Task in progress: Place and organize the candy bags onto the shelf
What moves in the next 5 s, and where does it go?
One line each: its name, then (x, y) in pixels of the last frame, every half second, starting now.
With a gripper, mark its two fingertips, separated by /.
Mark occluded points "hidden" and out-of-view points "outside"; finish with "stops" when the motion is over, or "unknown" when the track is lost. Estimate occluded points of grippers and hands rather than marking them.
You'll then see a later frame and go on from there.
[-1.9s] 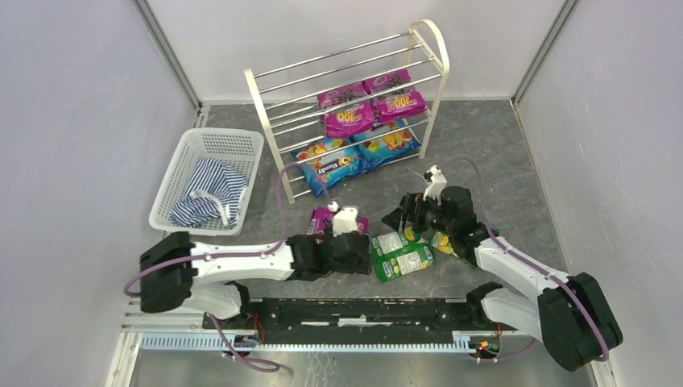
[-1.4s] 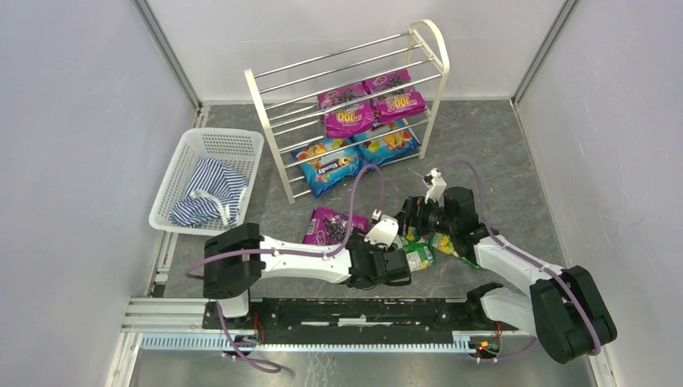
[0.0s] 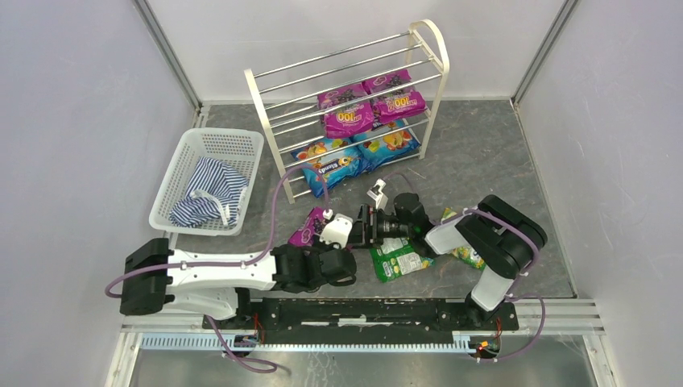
purple candy bag: (323, 238) (323, 239) (323, 239) (323, 239) (322, 242) (320, 245) (319, 248) (320, 248) (322, 238) (321, 201) (320, 164)
robot's left gripper: (332, 254)/(332, 254) (329, 255)/(329, 255) (319, 241)/(347, 254) (323, 241)/(347, 251) (332, 249)/(335, 250) (334, 253)/(334, 253) (333, 256)/(334, 256) (311, 218)/(344, 228) (264, 133)/(308, 136) (230, 143)/(273, 143) (225, 145)/(267, 144)
robot's right gripper: (338, 243)/(349, 246) (333, 241)/(341, 244) (334, 240)/(336, 241) (336, 242)/(338, 243) (336, 243)/(339, 244) (327, 241)/(338, 245) (325, 250)/(334, 252) (327, 251)/(331, 253) (327, 238)/(330, 239) (325, 195)/(327, 196) (333, 164)/(336, 165)

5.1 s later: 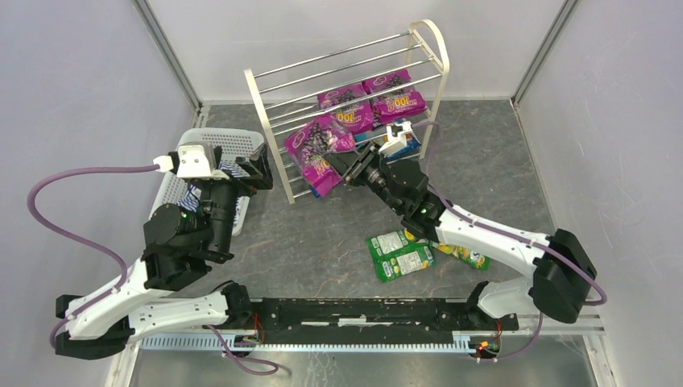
purple candy bag: (320, 154) (306, 143) (296, 127) stops
robot's right gripper: (326, 154)/(329, 155) (308, 144)/(311, 146) (296, 126)/(299, 128) (295, 129)/(298, 131) (288, 129)/(299, 138) (288, 139)/(294, 144) (287, 132)/(291, 135) (286, 128)/(290, 131) (285, 138)/(295, 145) (296, 153)/(304, 158) (299, 149)/(302, 151)

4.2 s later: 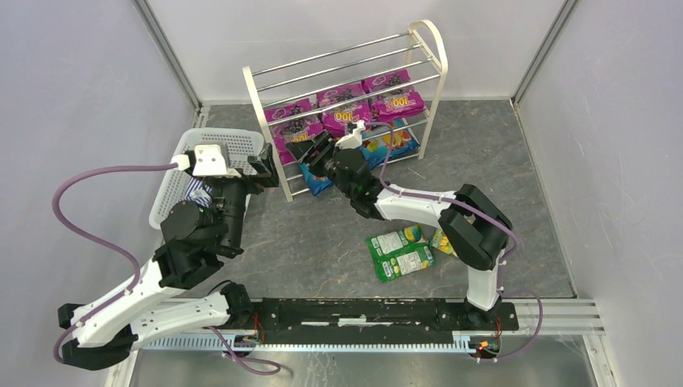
green and white candy bag: (400, 254) (400, 254) (400, 254) (400, 254) (400, 254) (400, 254) (392, 259) (376, 268) (375, 269) (367, 268) (361, 262)
robot's left gripper: (230, 144)/(271, 143) (235, 145)/(276, 144) (239, 144)/(280, 144) (249, 144)/(290, 145) (281, 162)/(316, 167) (339, 247)/(362, 252) (362, 280)/(383, 281) (341, 265)/(364, 265) (330, 274)/(355, 273) (346, 273)/(368, 272) (340, 274)/(361, 272)
robot's right gripper: (288, 144)/(300, 153) (299, 153)/(303, 155) (298, 152)/(305, 155) (334, 194)/(352, 192) (384, 229)/(411, 220) (412, 235)/(433, 234) (403, 241)/(421, 238) (354, 233)/(369, 227) (378, 249)/(397, 241) (369, 253)/(384, 248) (369, 242)/(388, 234)

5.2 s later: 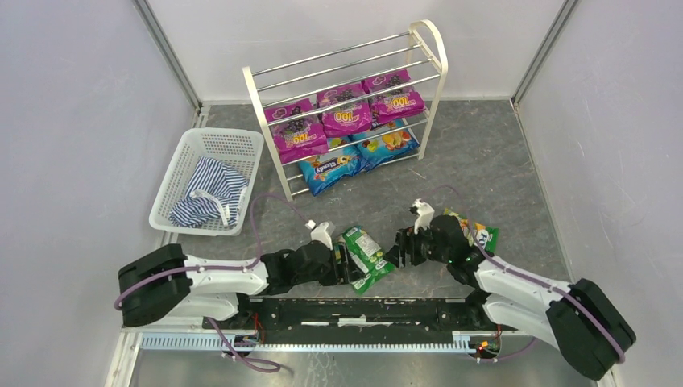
green and white candy bag: (362, 261) (362, 259) (362, 258) (360, 256) (359, 256) (360, 256) (362, 255) (373, 218) (386, 169) (397, 117) (383, 60)
robot's left gripper: (345, 275)/(364, 274) (362, 277)/(372, 275) (367, 277)/(374, 275) (357, 276)/(369, 274) (326, 263)/(345, 258) (329, 259)/(337, 258) (327, 260)/(339, 257) (313, 232)/(334, 228) (279, 205)/(306, 205) (245, 197)/(276, 197) (234, 205)/(266, 203)
robot's right gripper: (384, 257)/(399, 250) (377, 258)/(386, 257) (369, 256)/(375, 258) (370, 261)/(373, 262) (370, 262)/(372, 262) (368, 262)/(372, 264) (364, 258)/(366, 260) (368, 258)/(368, 258) (383, 214)/(384, 213) (389, 118)/(390, 117) (377, 54)/(378, 54)

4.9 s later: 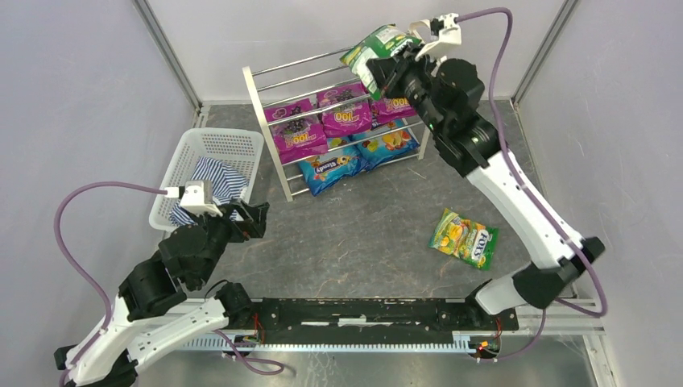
green and white candy bag: (382, 61) (386, 57) (392, 56) (400, 60) (403, 62) stops
robot's right gripper: (374, 59)/(375, 59) (378, 51)/(379, 51) (392, 57)/(393, 58) (400, 60)/(401, 61) (397, 60)/(406, 69) (401, 78)/(411, 86) (406, 82)/(407, 82) (405, 79)/(409, 82) (404, 71)/(405, 72) (411, 99)/(430, 105) (434, 224)/(463, 228)

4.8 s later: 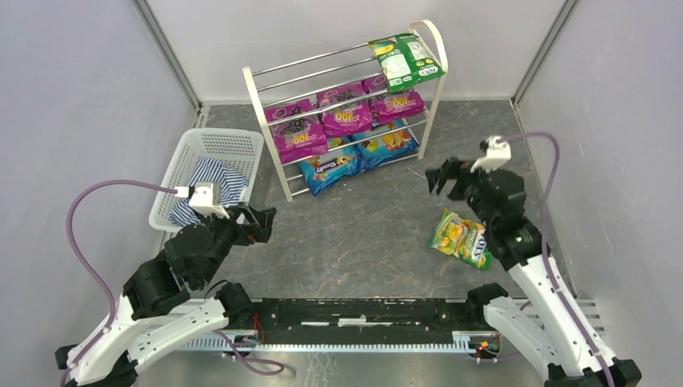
yellow and green candy bag: (465, 238) (465, 238) (462, 239) (402, 248) (371, 251) (369, 251) (367, 256) stops
robot's left gripper: (242, 207)/(274, 208) (244, 207)/(275, 211) (241, 207)/(272, 211) (249, 206)/(280, 209) (294, 225)/(320, 226) (335, 269)/(357, 266) (340, 250)/(359, 244) (330, 237)/(354, 232) (332, 273)/(353, 273) (334, 267)/(346, 267) (334, 266)/(344, 266)
robot's right gripper: (428, 169)/(457, 170) (443, 228)/(472, 236) (436, 228)/(464, 236) (384, 238)/(410, 237) (366, 243)/(389, 233) (391, 246)/(407, 241) (378, 277)/(383, 273) (381, 264)/(397, 257) (378, 252)/(388, 249) (368, 268)/(374, 268) (365, 260)/(371, 265)

